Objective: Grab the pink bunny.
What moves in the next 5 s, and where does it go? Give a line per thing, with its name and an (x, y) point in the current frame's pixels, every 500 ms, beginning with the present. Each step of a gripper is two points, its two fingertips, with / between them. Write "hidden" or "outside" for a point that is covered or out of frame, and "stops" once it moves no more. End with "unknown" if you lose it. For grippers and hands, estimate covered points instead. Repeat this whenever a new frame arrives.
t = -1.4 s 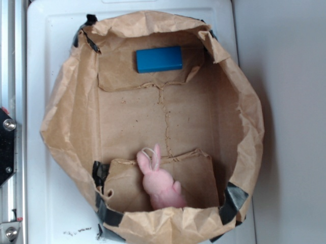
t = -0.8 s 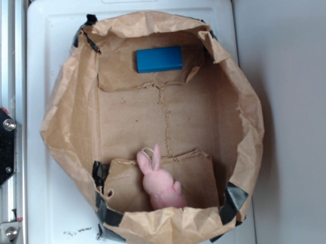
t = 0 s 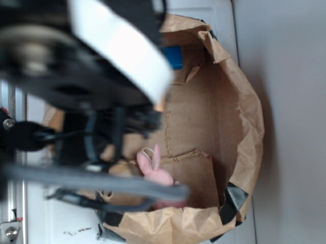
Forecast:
robot's right gripper: (151, 78)/(127, 150) (200, 90)/(171, 147) (191, 116)/(164, 166) (191, 117)/(163, 166) (207, 141)/(170, 174) (237, 129)/(196, 153) (241, 123)/(199, 144) (242, 130)/(196, 147) (241, 130)/(195, 147) (230, 140)/(183, 157) (211, 170)/(160, 185)

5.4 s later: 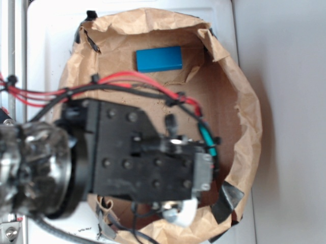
pink plush bunny: hidden (162, 185) (162, 185) (162, 185) hidden hidden (138, 170) (125, 159) (104, 141) (102, 131) (114, 128)
robot's right gripper: (195, 183)/(146, 195) (194, 193)/(146, 205) (207, 193)/(160, 207) (206, 205)/(159, 219) (201, 217)/(155, 231) (197, 220)/(154, 232) (172, 215)/(141, 226) (129, 159)/(104, 185) (118, 145)/(108, 182) (111, 131)/(111, 170) (135, 122)/(135, 163)

